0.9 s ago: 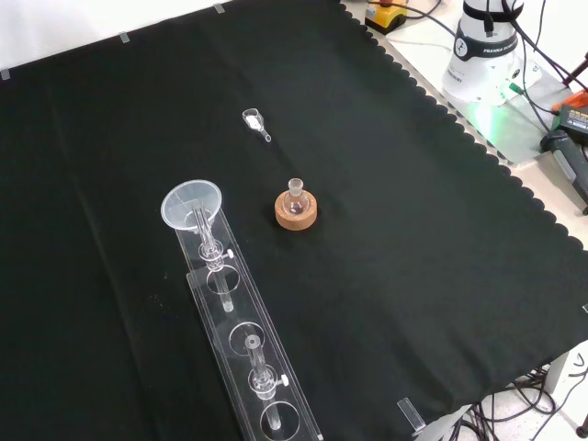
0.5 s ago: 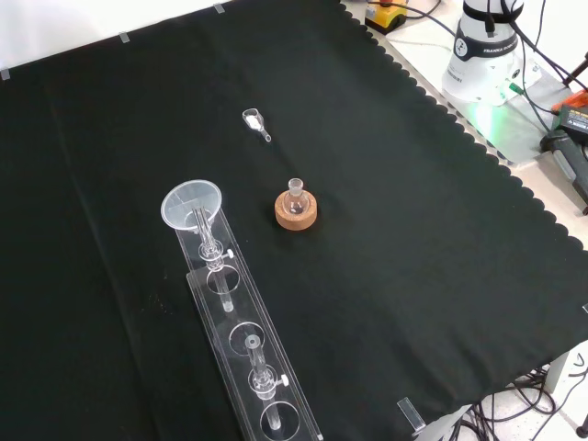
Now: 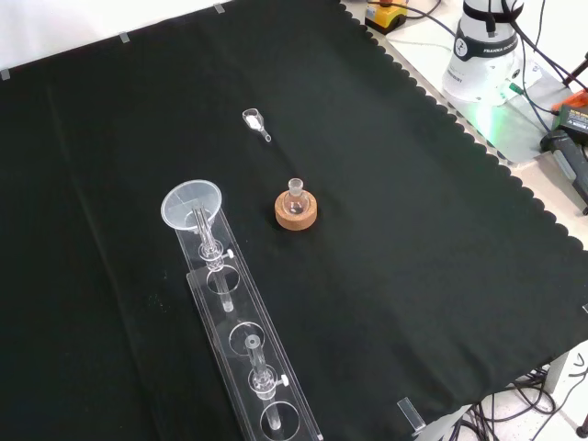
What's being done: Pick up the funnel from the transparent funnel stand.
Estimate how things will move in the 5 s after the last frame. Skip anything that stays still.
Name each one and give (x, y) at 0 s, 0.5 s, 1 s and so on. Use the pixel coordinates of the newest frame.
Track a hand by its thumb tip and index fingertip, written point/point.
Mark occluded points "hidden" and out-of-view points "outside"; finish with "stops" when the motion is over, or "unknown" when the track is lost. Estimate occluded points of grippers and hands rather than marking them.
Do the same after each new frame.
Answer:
translucent plastic funnel: (192, 207) (192, 207) (192, 207) (192, 207) (192, 207) (192, 207) (192, 207) (191, 206) (189, 204) (198, 199) (215, 177)
glass tube with stopcock: (213, 256) (213, 256) (213, 256) (213, 256) (213, 256) (213, 256) (213, 256) (212, 256) (212, 254) (221, 251) (223, 248)
five-fingered robot hand: outside outside (277, 45)/(175, 0) (232, 111)/(125, 69) (209, 177)/(104, 154) (233, 196)/(136, 182) (227, 217)/(130, 207) (222, 234)/(126, 227) (224, 236)/(134, 226) (230, 232)/(158, 216) (234, 212)/(169, 180)

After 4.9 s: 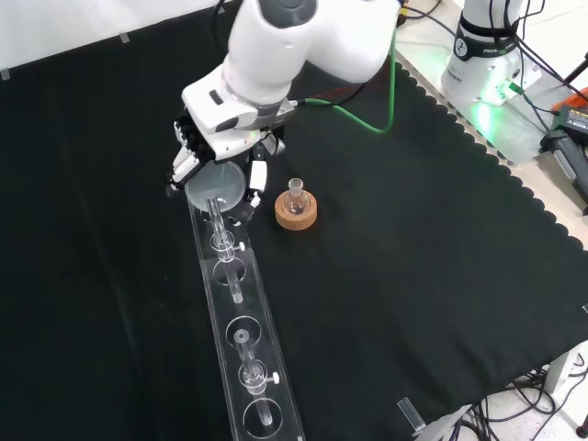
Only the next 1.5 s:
translucent plastic funnel: (215, 187) (213, 134) (273, 71) (333, 8)
five-fingered robot hand: (235, 221)/(171, 193) (228, 174)/(164, 130) (295, 98)/(228, 65) (362, 23)/(292, 0)

